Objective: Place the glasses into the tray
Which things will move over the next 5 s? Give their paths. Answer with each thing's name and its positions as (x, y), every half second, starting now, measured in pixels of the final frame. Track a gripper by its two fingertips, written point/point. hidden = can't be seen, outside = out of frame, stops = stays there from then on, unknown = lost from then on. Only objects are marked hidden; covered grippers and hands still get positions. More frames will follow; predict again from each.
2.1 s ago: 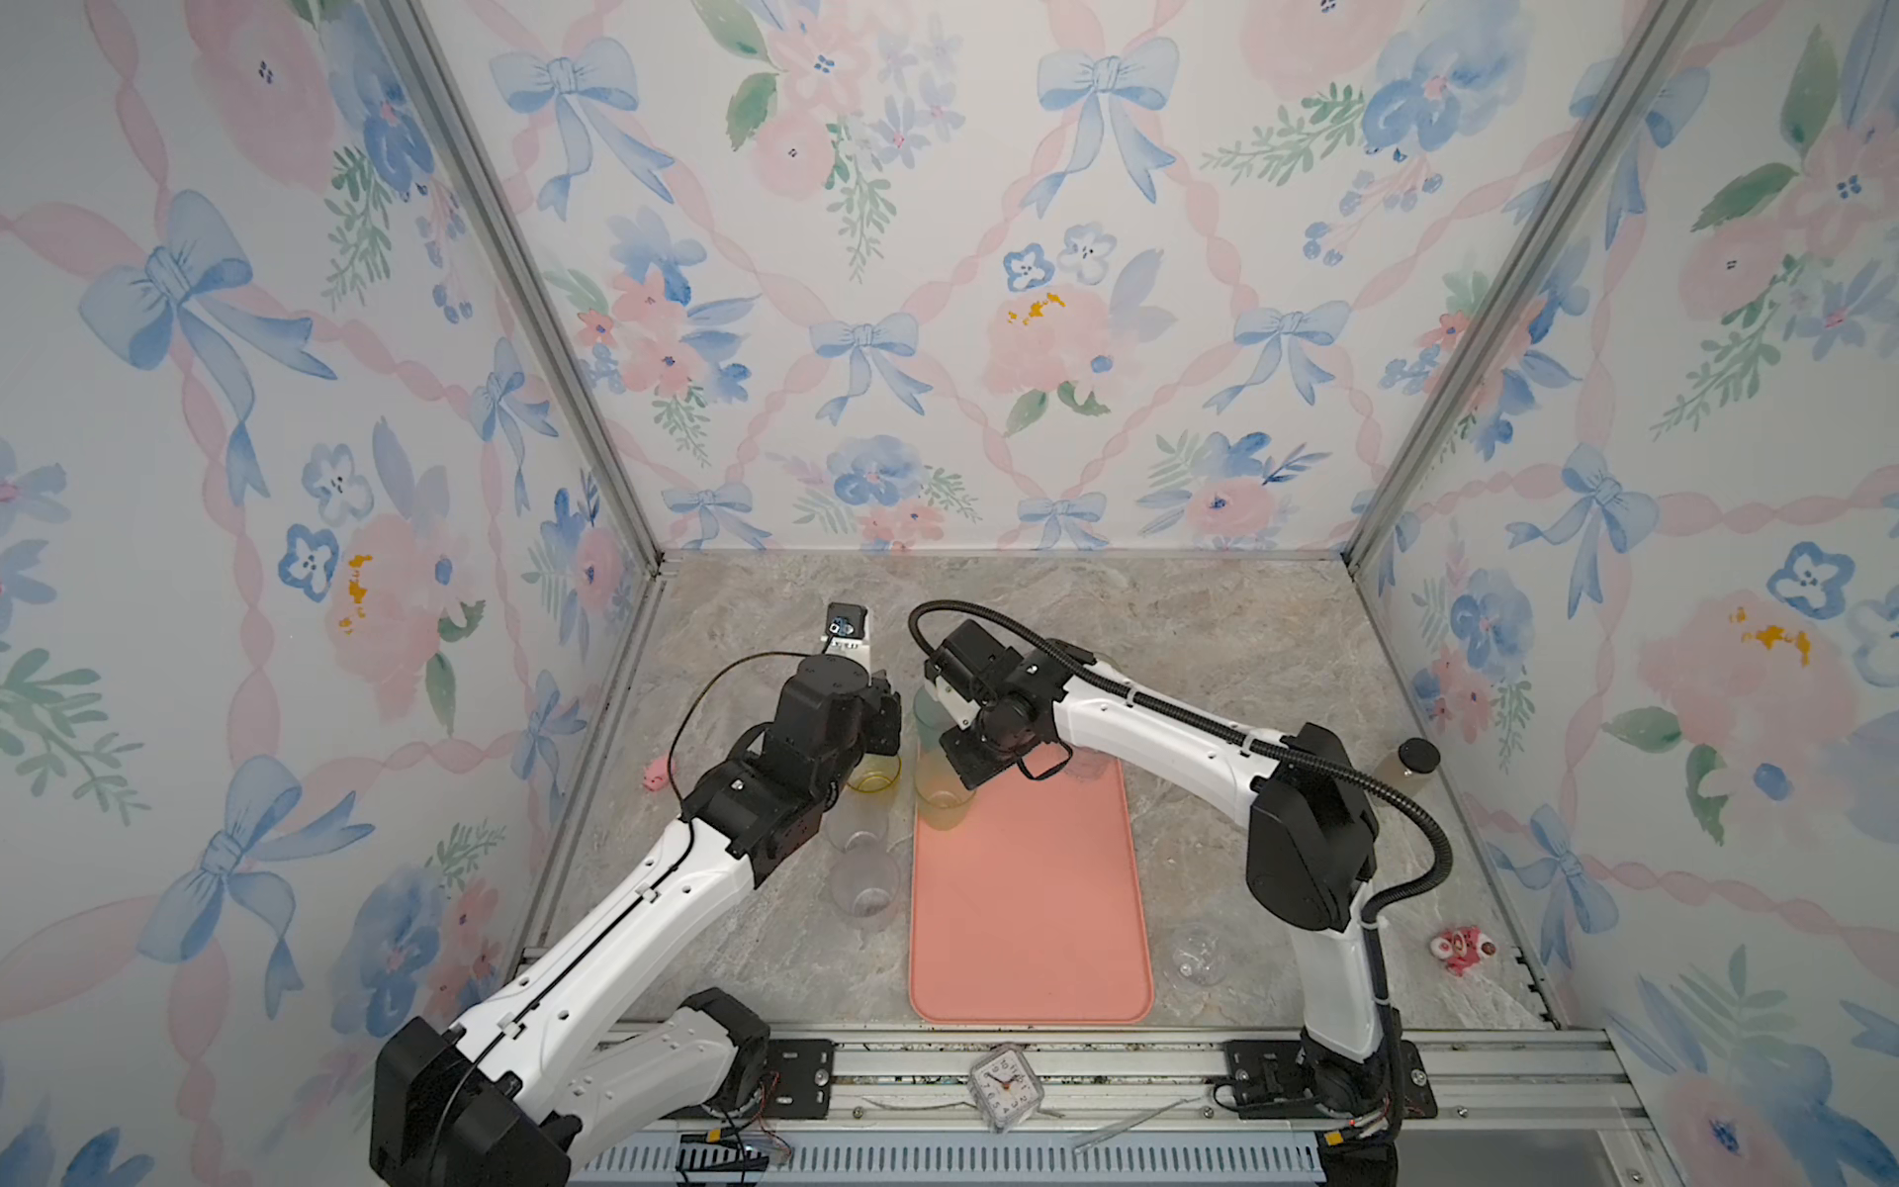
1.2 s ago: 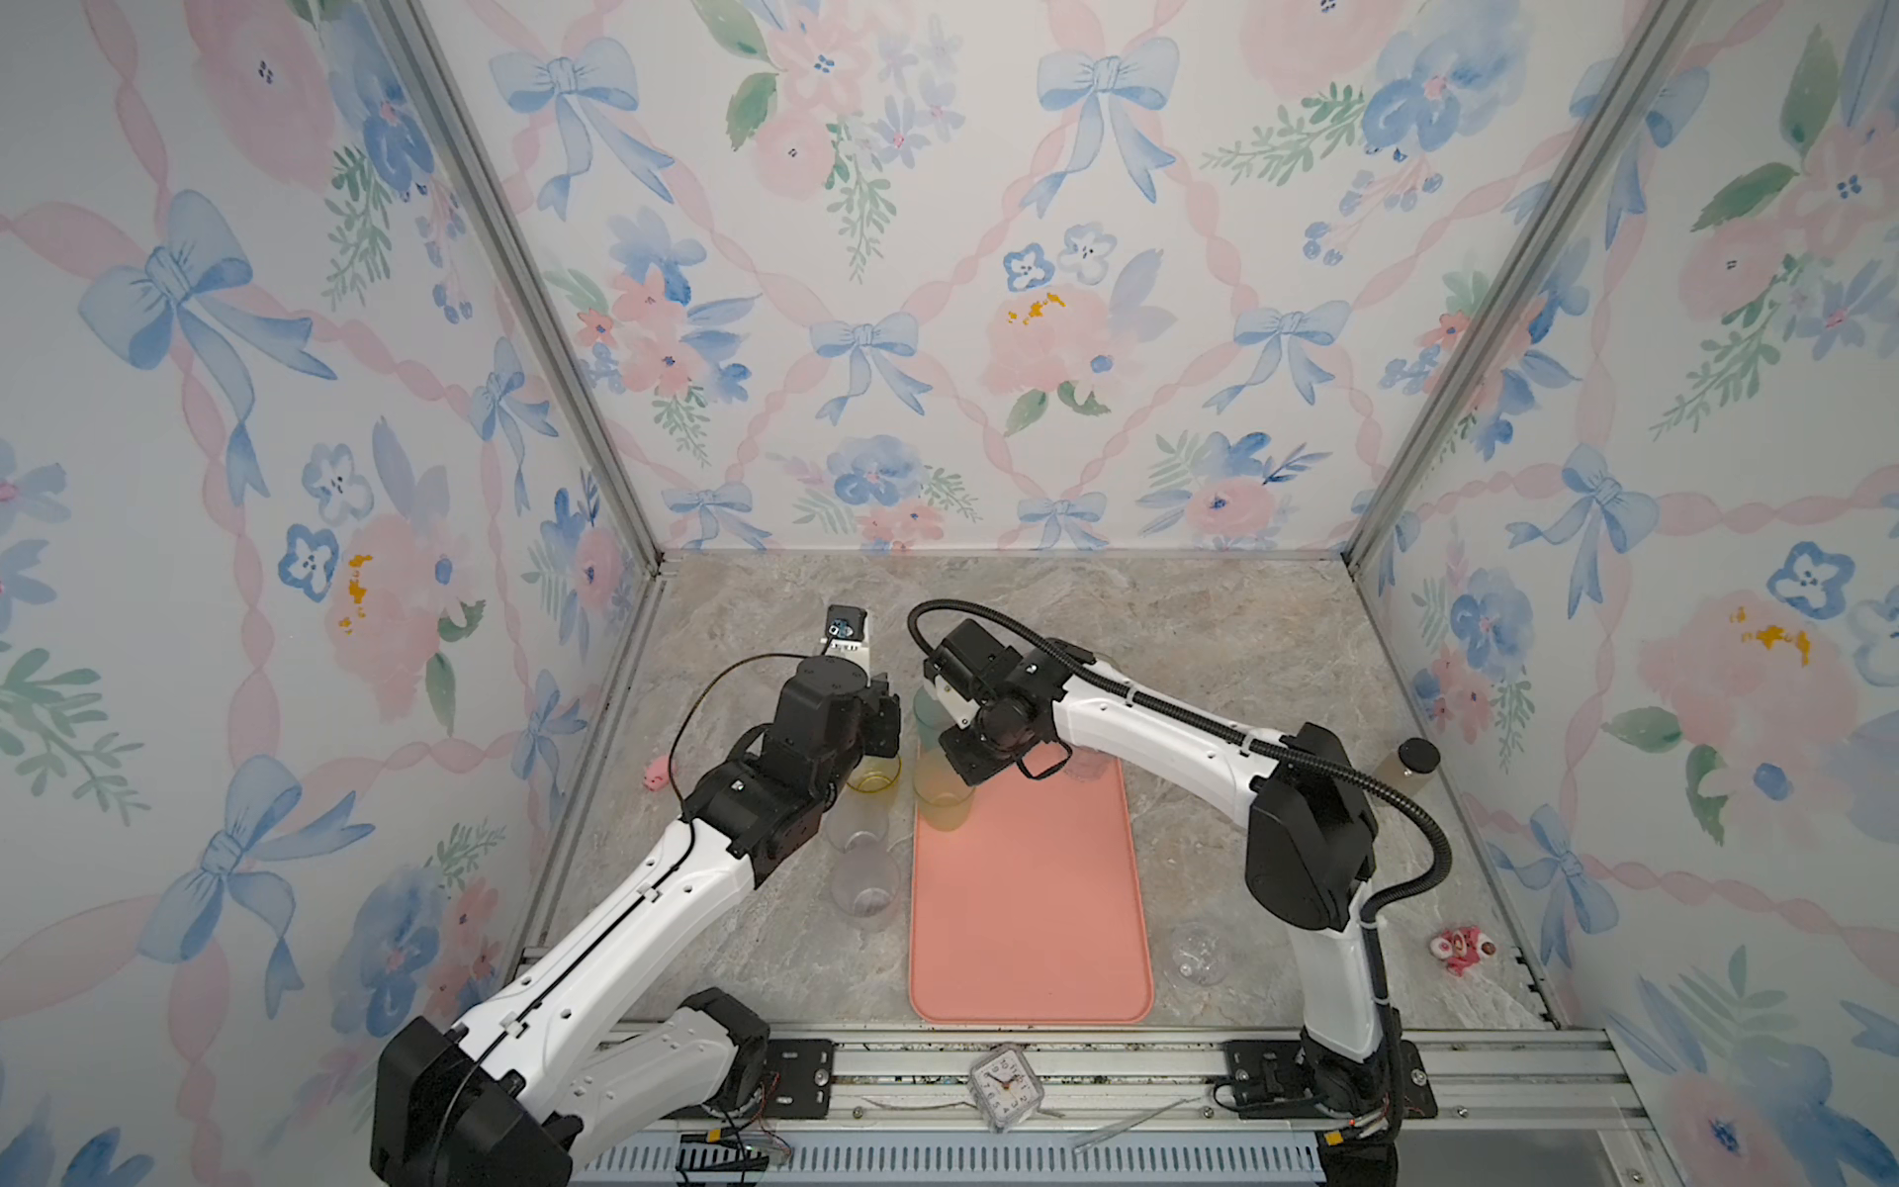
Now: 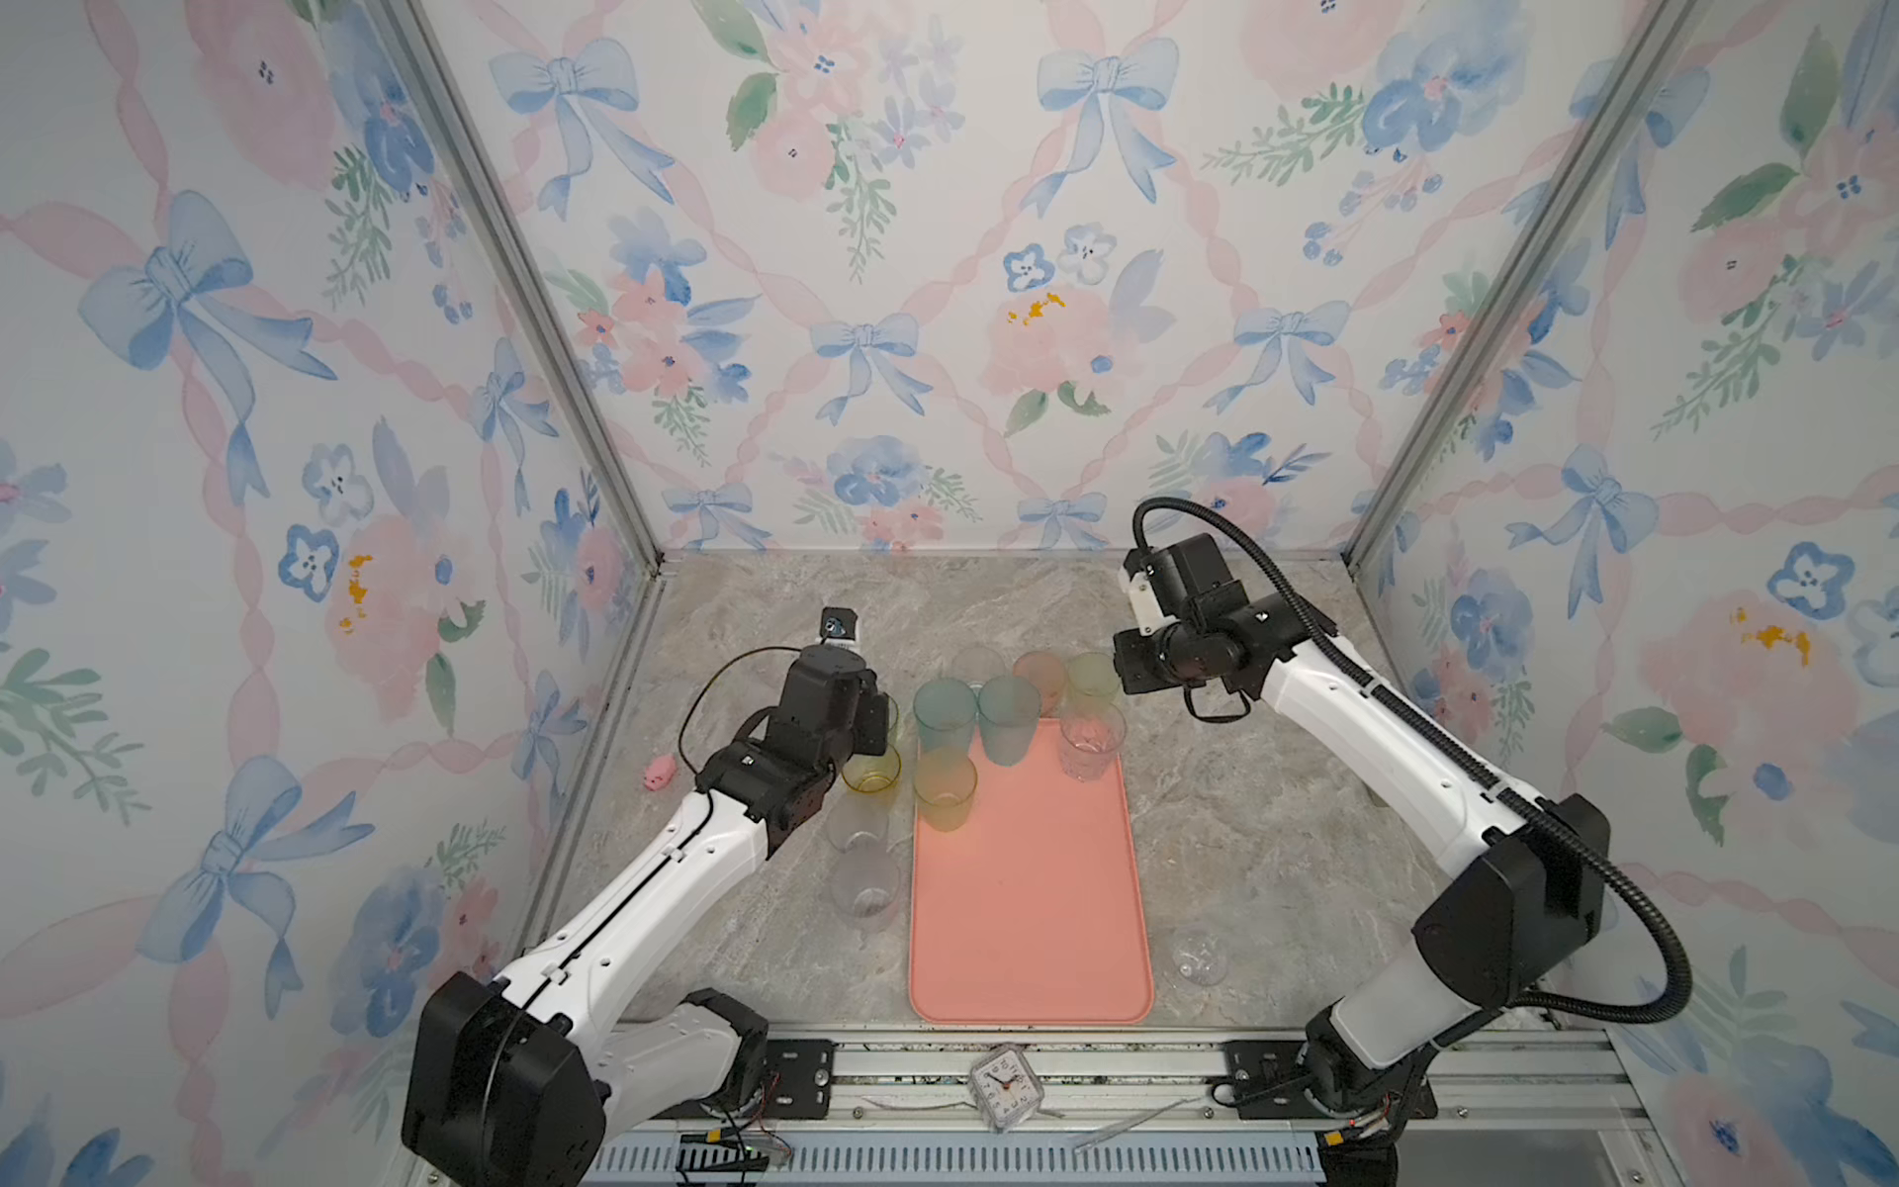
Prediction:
pale yellow glass: (1089, 683) (1089, 683) (1089, 683) (1089, 683) (1089, 683) (1089, 683) (1089, 683) (1109, 668) (1132, 652) (1150, 660) (1081, 766)
robot's right gripper: (1116, 664)/(1139, 660) (1133, 671)/(1152, 669) (1133, 675)/(1151, 674) (1125, 672)/(1143, 671) (1118, 668)/(1132, 667) (1115, 670)/(1126, 669) (1117, 667)/(1121, 667) (1123, 666)/(1124, 666) (1169, 641)/(1170, 641) (1183, 638)/(1184, 638) (1116, 748)/(1117, 747)

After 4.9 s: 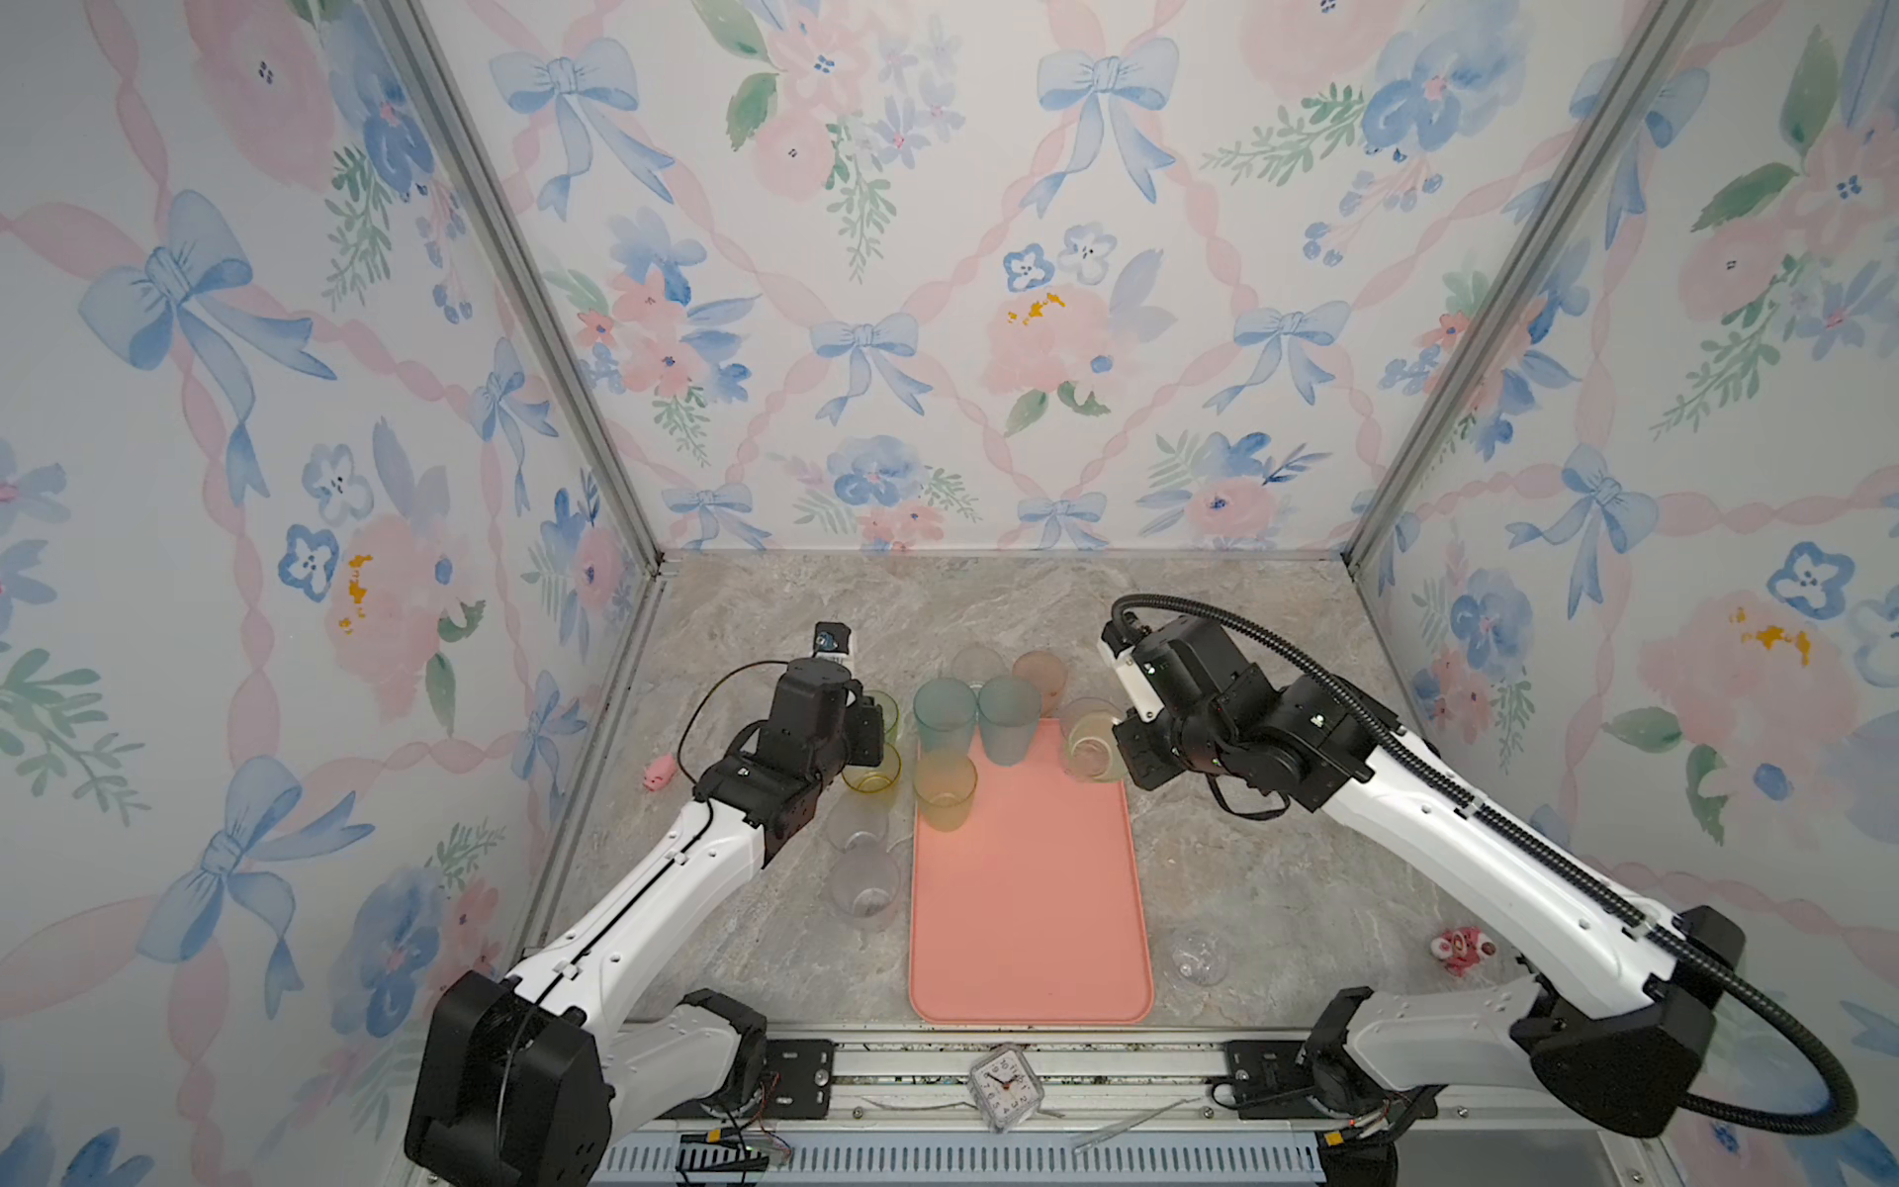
pale yellow glass: (1095, 748) (1027, 837) (982, 869) (955, 883) (948, 881) (944, 876) (943, 865) stops
robot's right gripper: (1128, 728)/(1128, 727) (1052, 812)/(1052, 811) (997, 853)/(998, 852) (976, 864)/(977, 863) (968, 853)/(969, 853) (967, 848)/(968, 847) (966, 838)/(967, 837) (960, 840)/(969, 833) (956, 837)/(976, 822) (1034, 754)/(1061, 740) (1067, 756)/(1094, 744)

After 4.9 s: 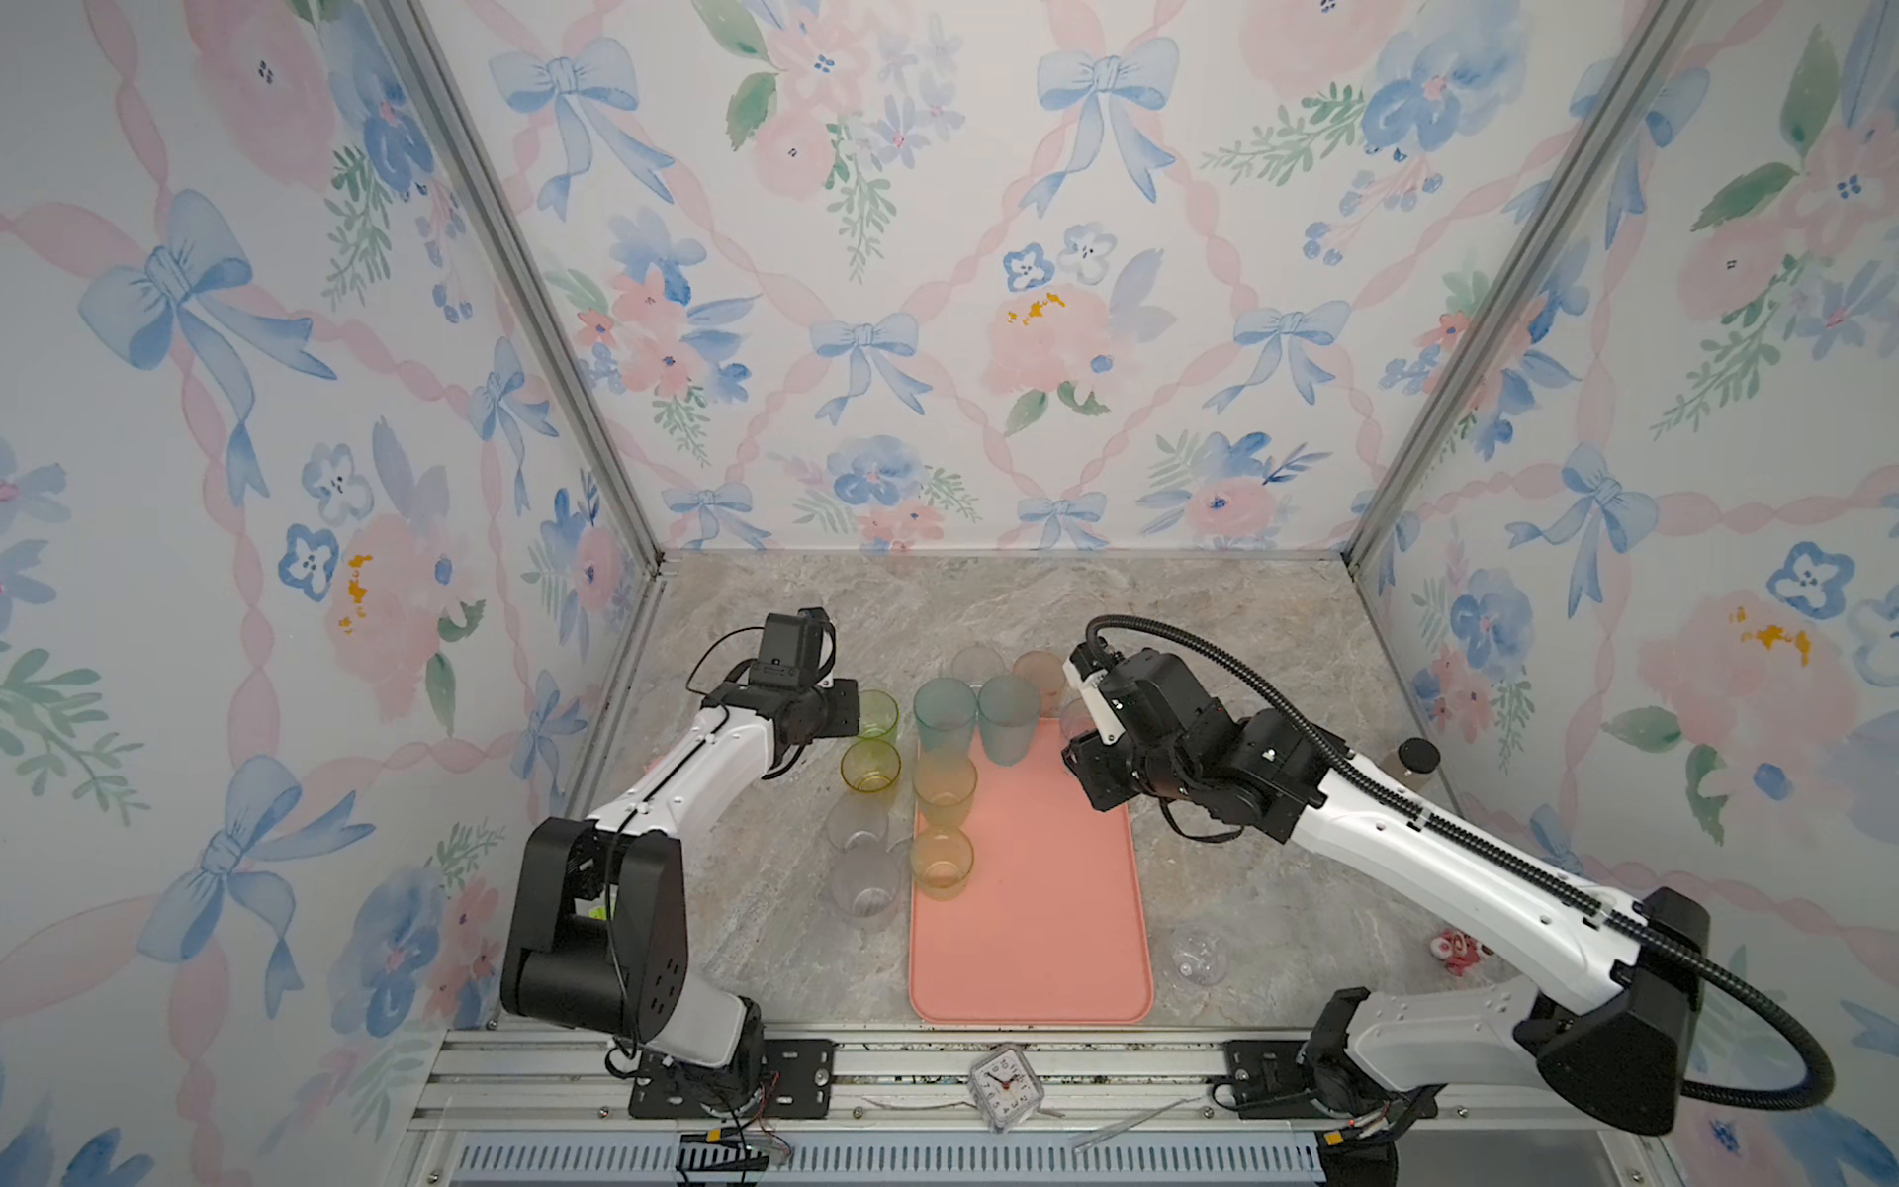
green glass: (872, 718) (872, 718) (872, 718) (872, 714) (866, 706) (875, 670) (948, 710) (993, 829) (969, 911) (960, 927) (956, 929)
robot's left gripper: (830, 708)/(849, 706) (836, 710)/(852, 709) (839, 705)/(850, 704) (846, 707)/(848, 707) (839, 704)/(840, 704) (828, 653)/(829, 653) (908, 669)/(908, 669) (981, 819)/(981, 819) (942, 889)/(942, 889) (928, 904)/(928, 904) (929, 909)/(929, 909)
robot's right gripper: (1066, 756)/(1093, 743) (1071, 758)/(1098, 746) (1073, 755)/(1100, 744) (1076, 756)/(1103, 745) (1077, 755)/(1104, 744) (1084, 756)/(1111, 746) (1119, 748)/(1147, 740) (1138, 754)/(1168, 746) stops

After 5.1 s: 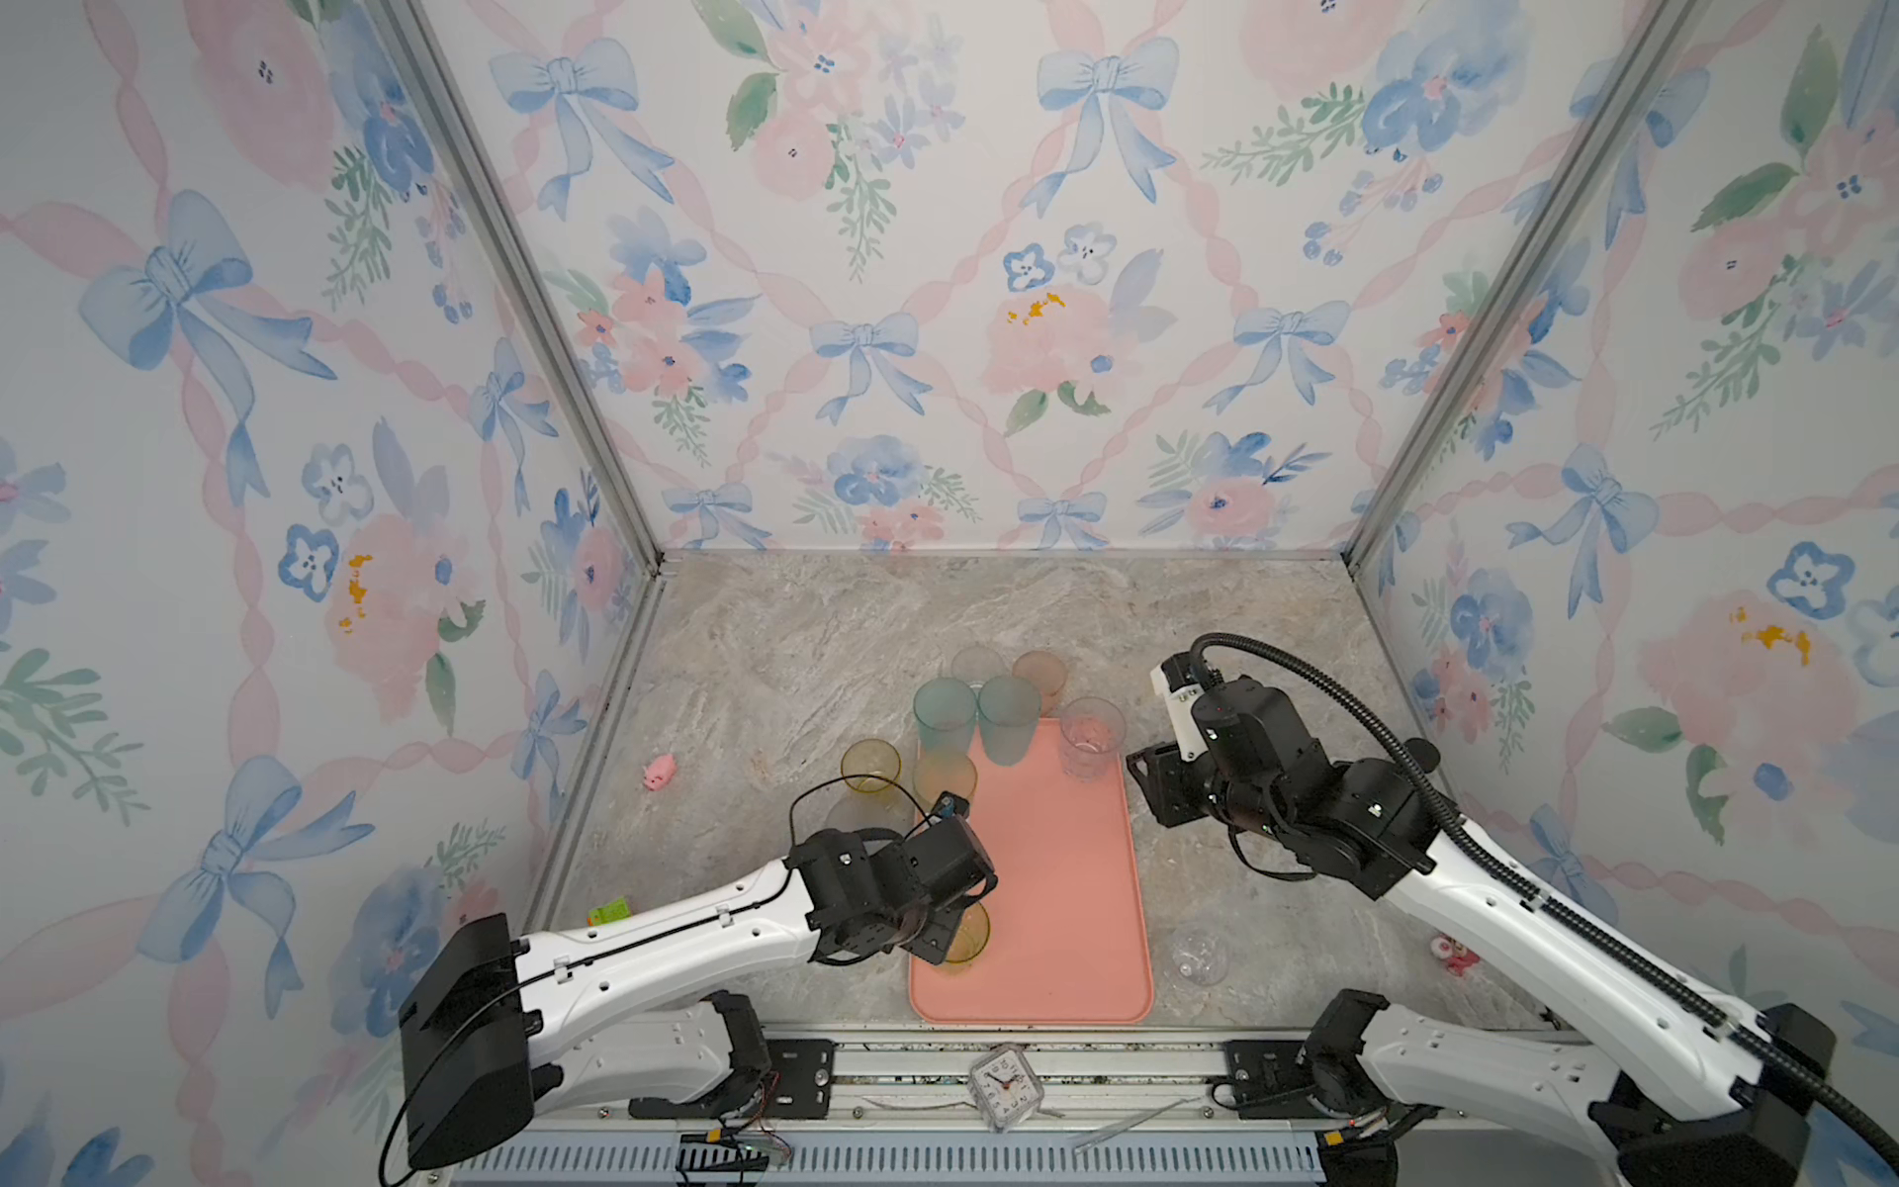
robot's left gripper: (928, 908)/(929, 908) (927, 907)/(927, 907) (923, 912)/(927, 913) (917, 911)/(934, 918) (934, 856)/(947, 861) (865, 728)/(885, 729) (841, 713)/(866, 712) stops
robot's right gripper: (1129, 761)/(1159, 754) (1127, 761)/(1156, 754) (1124, 765)/(1153, 757) (1123, 765)/(1153, 757) (1119, 768)/(1150, 759) (1118, 758)/(1148, 749) (1098, 676)/(1123, 670) (1068, 678)/(1089, 672) (1058, 667)/(1075, 662) stops

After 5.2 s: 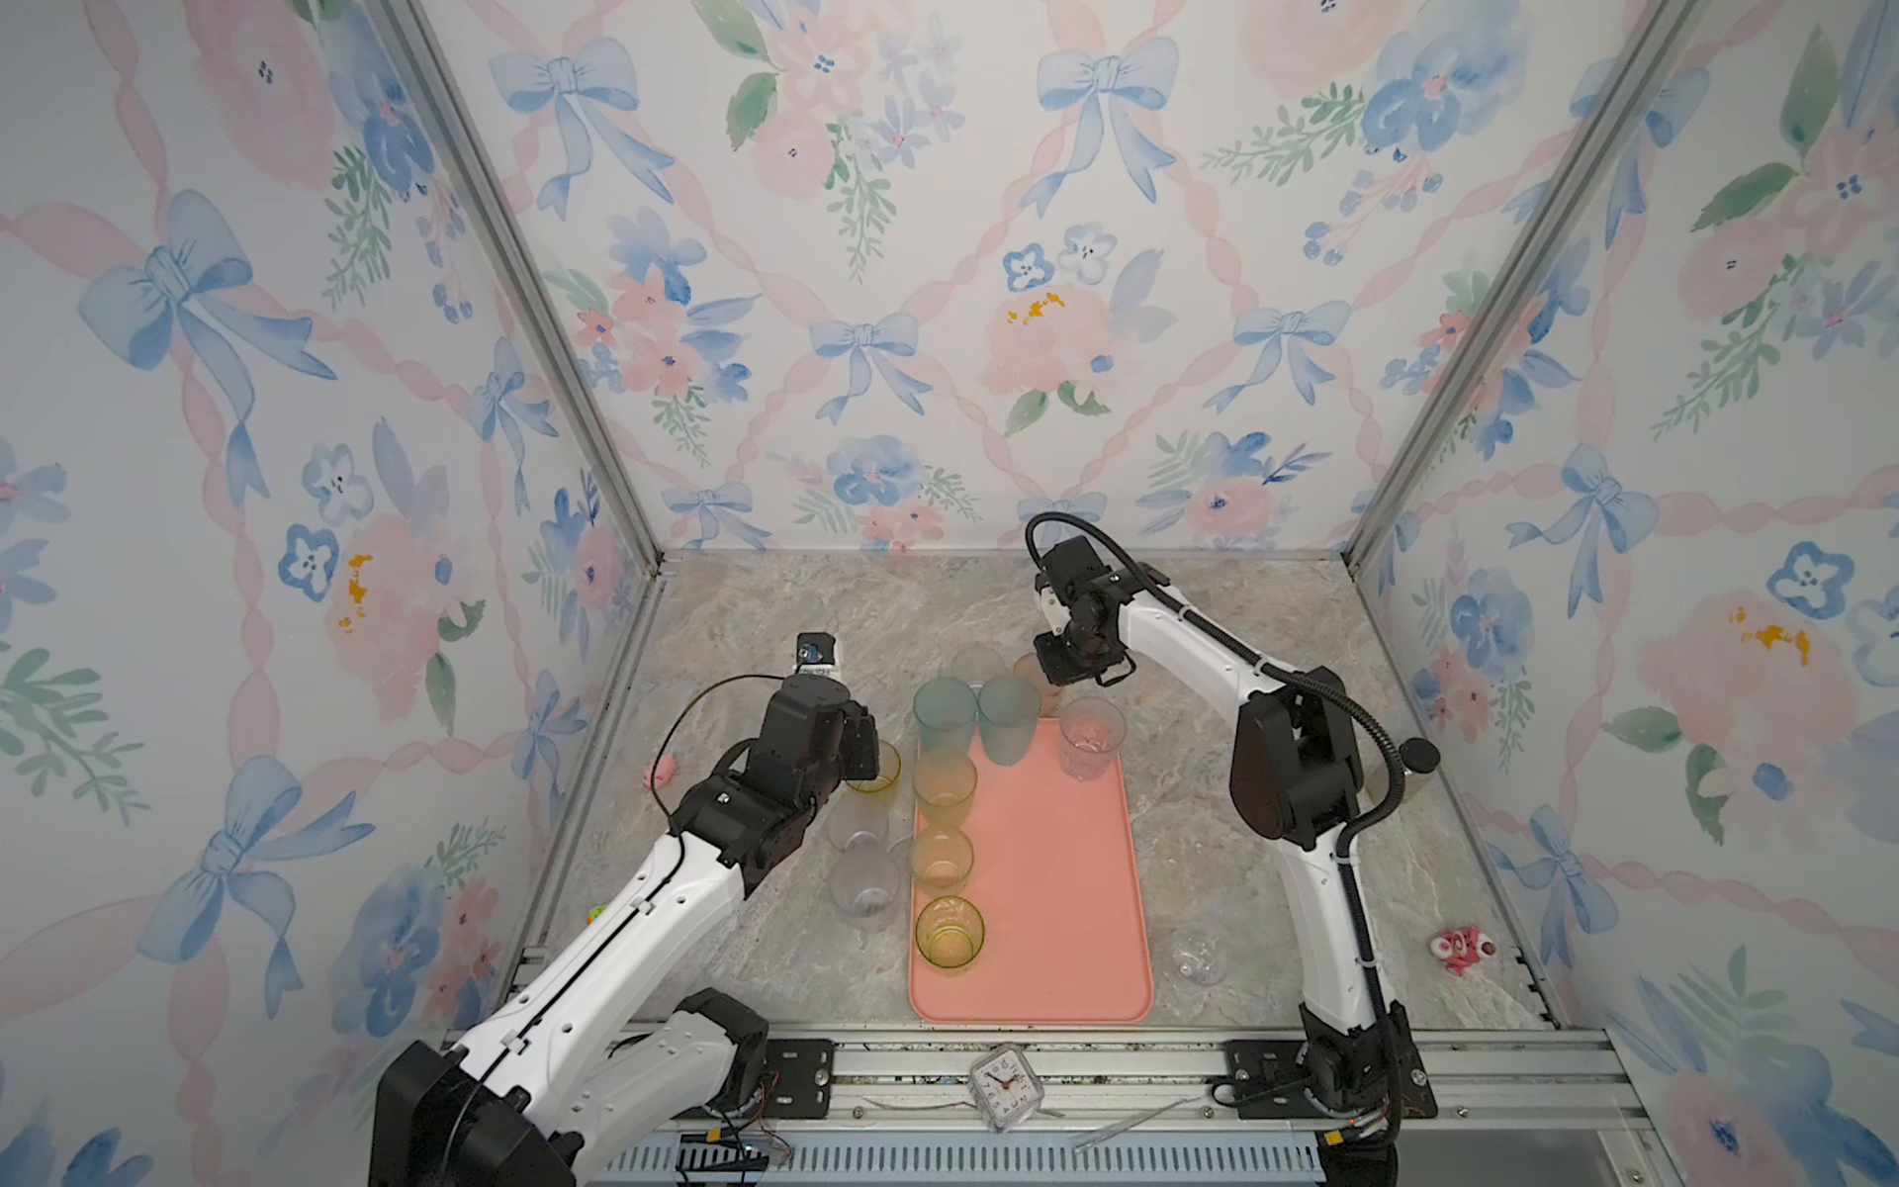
peach glass: (1039, 683) (1041, 683) (1071, 642) (1098, 635) (1077, 754) (1036, 800) (1009, 800) stops
robot's right gripper: (1055, 673)/(1067, 670) (1059, 672)/(1062, 671) (1078, 649)/(1081, 648) (1145, 608)/(1148, 607) (1101, 754)/(1104, 753) (1045, 793)/(1047, 792) (1031, 781)/(1034, 780) (1034, 776)/(1037, 775) (1028, 776)/(1040, 770) (1025, 769)/(1046, 757) (1047, 749)/(1073, 737)

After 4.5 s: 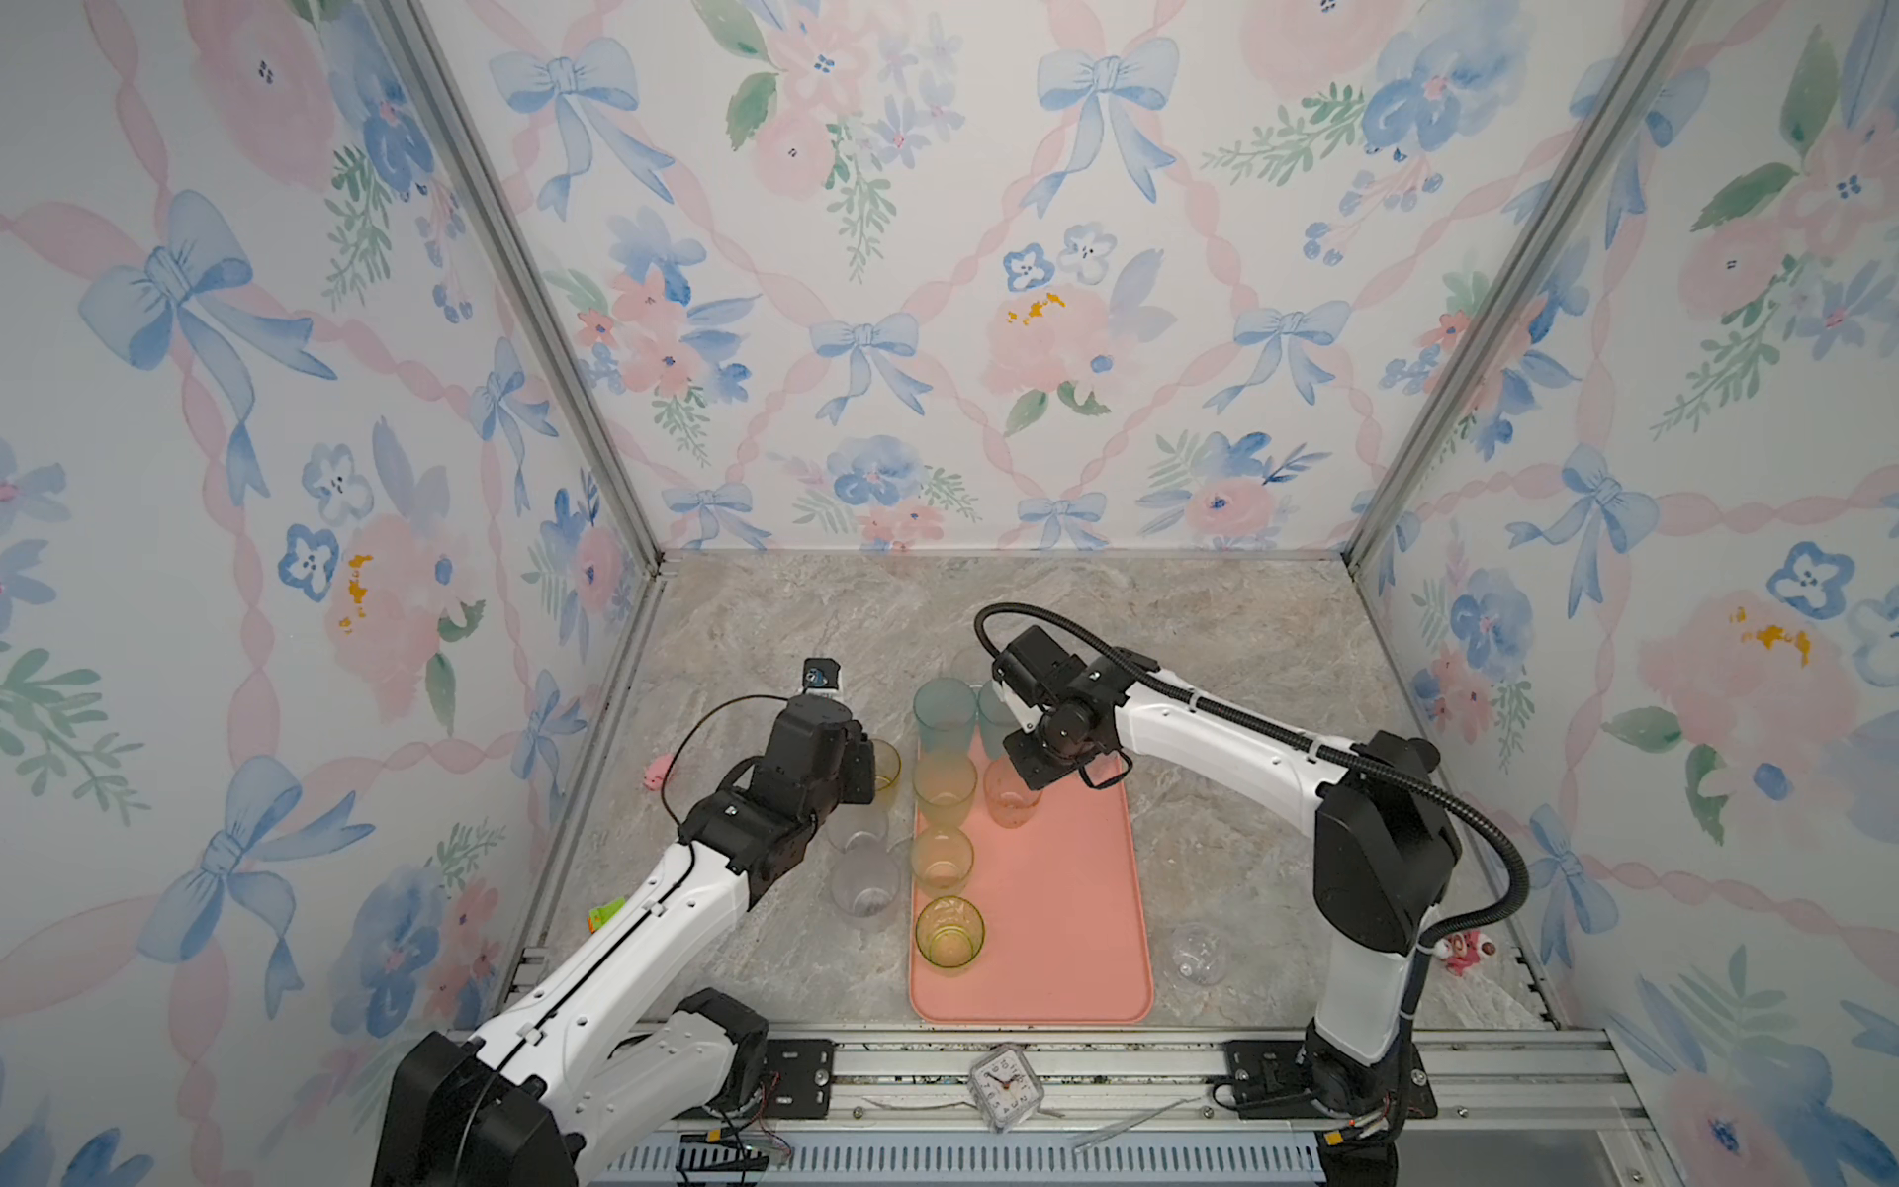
amber glass: (869, 769) (869, 769) (869, 769) (869, 769) (869, 769) (869, 769) (869, 769) (869, 769) (866, 754) (913, 743) (995, 740)
robot's left gripper: (833, 739)/(861, 739) (833, 744)/(856, 744) (832, 743)/(857, 742) (825, 745)/(849, 744) (830, 756)/(849, 754) (835, 758)/(852, 757) (840, 759)/(851, 759) (842, 766)/(848, 766) (841, 760)/(841, 760) (830, 696)/(830, 696) (953, 706)/(954, 706)
robot's right gripper: (1025, 769)/(1046, 757) (1047, 749)/(1073, 737) (1081, 748)/(1109, 736) (1096, 752)/(1125, 741) (1102, 752)/(1131, 741) (1103, 753)/(1132, 742) (1105, 751)/(1134, 741) (1104, 751)/(1133, 741) (1102, 754)/(1130, 744) (1102, 753)/(1131, 743) (1118, 743)/(1147, 735)

